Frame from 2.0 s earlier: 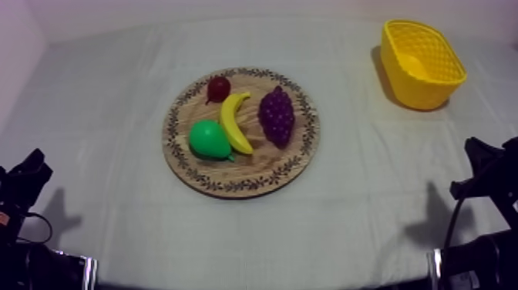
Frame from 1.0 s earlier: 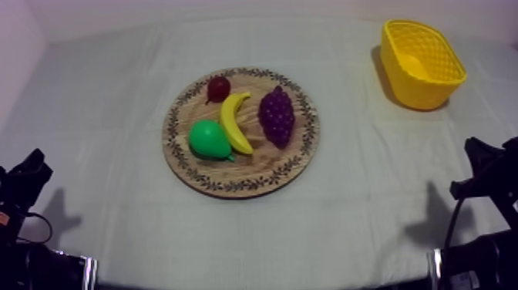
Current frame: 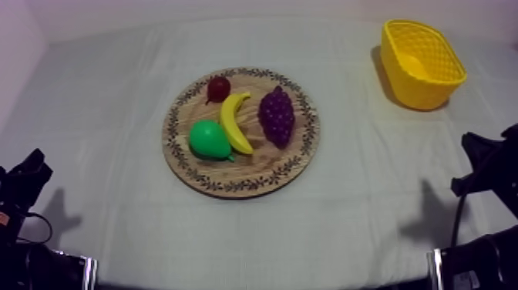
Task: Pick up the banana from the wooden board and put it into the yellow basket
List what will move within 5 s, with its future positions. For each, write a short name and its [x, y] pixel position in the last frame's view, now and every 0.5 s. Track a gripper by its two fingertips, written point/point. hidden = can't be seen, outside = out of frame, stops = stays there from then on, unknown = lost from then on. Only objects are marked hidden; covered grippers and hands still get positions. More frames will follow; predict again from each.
robot's right gripper: [465, 138]/[466, 138] [466, 83]/[467, 83] [427, 12]/[427, 12] outside [297, 13]/[297, 12] [268, 28]/[269, 28] [256, 30]/[274, 26] [228, 43]/[288, 26] [228, 71]/[280, 52] [221, 95]/[267, 80] [215, 107]/[256, 94]

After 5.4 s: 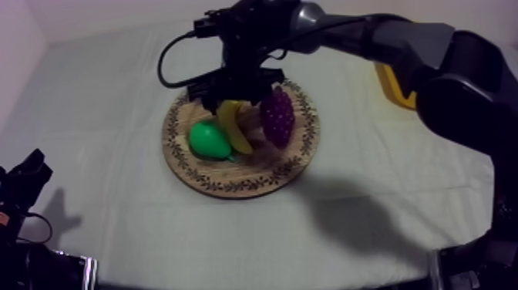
yellow banana: [231, 124] [231, 125] [239, 124] [257, 106] [320, 65] [392, 42] [412, 51] [418, 65] [420, 72] stops
green pear: [210, 140] [210, 140] [213, 137] [229, 131] [229, 130] [219, 134] [218, 134] [218, 134] [221, 132] [226, 131] [220, 133]
robot's right gripper: [213, 112]/[252, 100] [213, 119]/[248, 107] [222, 117]/[239, 111] [237, 98]/[255, 93] [298, 52]/[318, 50] [378, 23]/[396, 24] [429, 24]/[444, 26] [430, 32]/[444, 33] [409, 54]/[426, 51] [423, 42]/[445, 40] [460, 53]/[461, 53]

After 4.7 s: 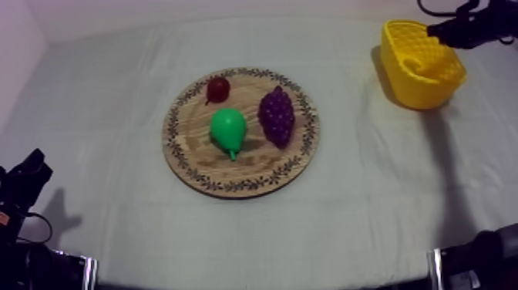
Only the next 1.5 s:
robot's right gripper: [441, 39]/[450, 39] [471, 71]/[472, 72] [482, 127]/[482, 127] [472, 144]/[473, 144]

